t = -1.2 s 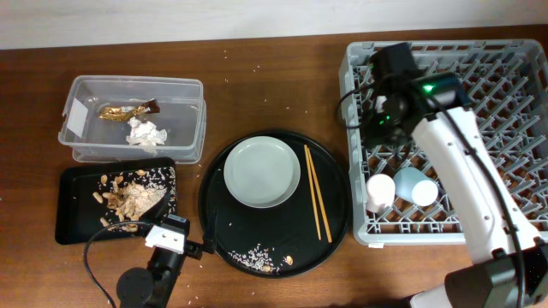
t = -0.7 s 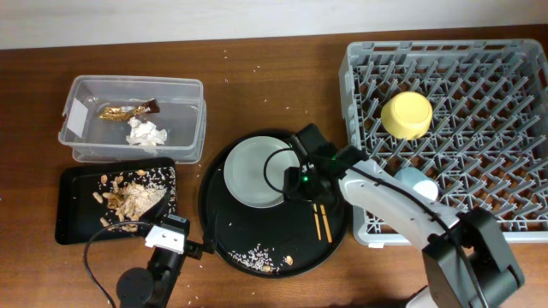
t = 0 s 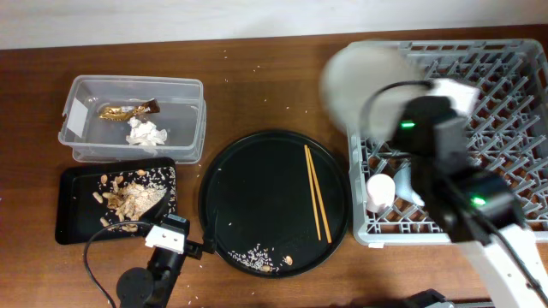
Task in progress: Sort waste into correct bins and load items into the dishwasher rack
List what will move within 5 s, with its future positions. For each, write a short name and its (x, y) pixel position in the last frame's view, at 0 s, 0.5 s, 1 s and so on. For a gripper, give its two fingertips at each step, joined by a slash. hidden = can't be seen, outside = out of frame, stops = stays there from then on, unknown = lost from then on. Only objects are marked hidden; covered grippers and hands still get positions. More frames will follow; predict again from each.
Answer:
pale grey plate: (372, 89) (497, 96) (469, 113) stops
wooden chopstick: (313, 192) (313, 192) (313, 192) (331, 156) (354, 110) hidden hidden hidden hidden hidden hidden
wooden chopstick: (319, 195) (319, 195) (319, 195) (319, 199) (319, 204) (319, 204) (319, 204) (386, 79) (362, 132) stops
robot's right gripper: (433, 110)/(434, 111) (507, 108)/(507, 108) (352, 133)/(376, 126) (310, 207)/(315, 206) (351, 132)/(352, 132) (328, 169)/(349, 166) (320, 212)/(321, 212) (383, 96)/(384, 96) (367, 121)/(423, 108) (429, 205)/(495, 186) (402, 199)/(451, 201)

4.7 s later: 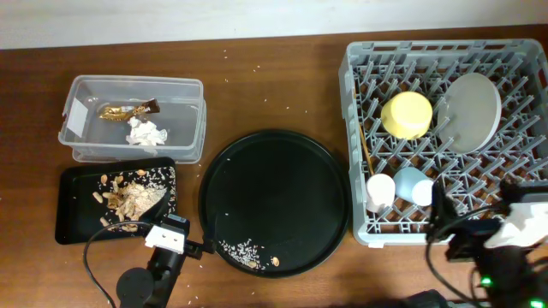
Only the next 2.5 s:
robot's right gripper: (433, 184)/(497, 181) (393, 193)/(440, 195) (388, 182)/(433, 184) stops

